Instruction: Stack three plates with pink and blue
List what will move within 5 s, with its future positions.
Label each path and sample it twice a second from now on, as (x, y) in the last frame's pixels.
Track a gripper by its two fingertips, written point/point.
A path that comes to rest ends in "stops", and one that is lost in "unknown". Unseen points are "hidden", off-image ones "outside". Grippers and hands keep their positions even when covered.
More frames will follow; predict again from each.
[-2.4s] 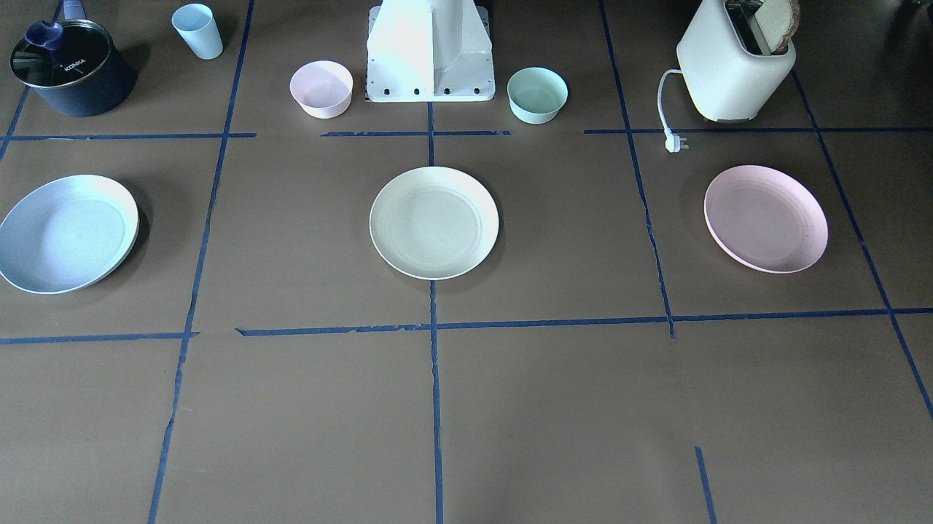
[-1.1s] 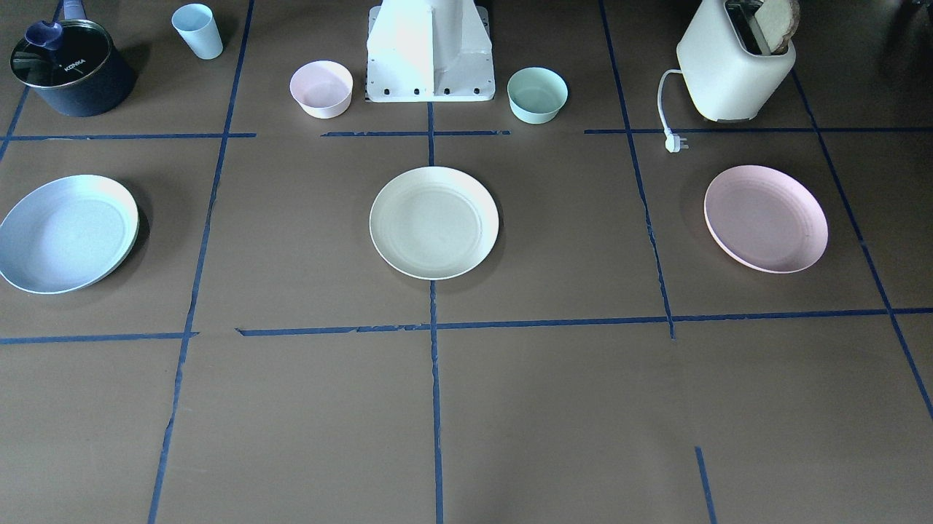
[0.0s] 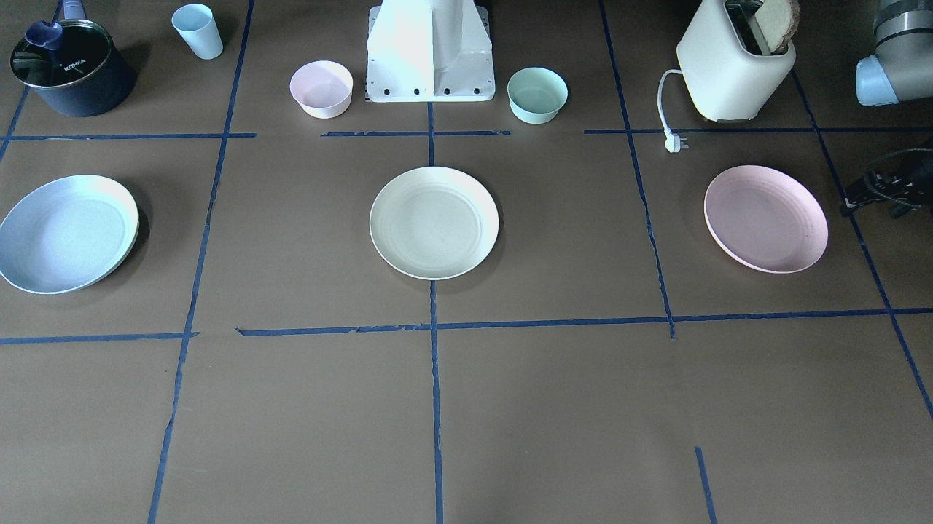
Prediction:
pink plate: (765, 218) (765, 218) (715, 227) (633, 242) (568, 236) (505, 228) (442, 221) (433, 220) stops
light blue plate: (67, 234) (67, 234) (67, 234) (67, 234) (67, 234) (67, 234) (67, 234) (67, 234) (67, 234) (150, 230) (282, 224)
robot's left gripper: (888, 215)/(842, 213) (837, 225)/(803, 225) (807, 227)/(805, 227) (705, 247)/(704, 247) (528, 227)/(526, 227) (502, 217)/(482, 210) (549, 229)/(505, 213) (558, 231)/(514, 216) (557, 230)/(514, 215) (559, 226)/(515, 210) (560, 221)/(516, 204)
robot's right gripper: outside outside outside outside outside outside outside (4, 227)/outside (19, 238)/outside (11, 247)/(4, 248) (156, 254)/(154, 254)

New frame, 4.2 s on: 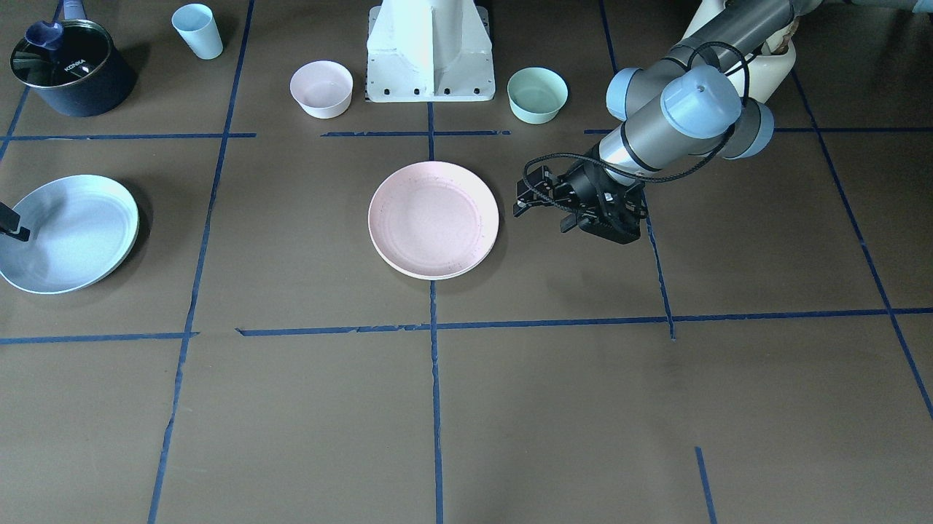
light blue plate: (67, 234) (199, 228) (332, 222) (405, 218) (417, 218) (429, 218) stops
robot's left gripper: (558, 230)/(514, 215) (559, 224)/(516, 207) (562, 222)/(518, 205) (570, 227)/(526, 210) (572, 227)/(528, 212) (640, 247)/(597, 237) (815, 266)/(763, 252) outside/(932, 223) outside outside outside/(932, 188)
robot's right gripper: (16, 241)/outside (35, 255)/(33, 255) (239, 243)/(237, 243) (362, 211)/(360, 211) (376, 211)/(357, 214) (265, 239)/(219, 243) (23, 256)/outside outside outside outside outside

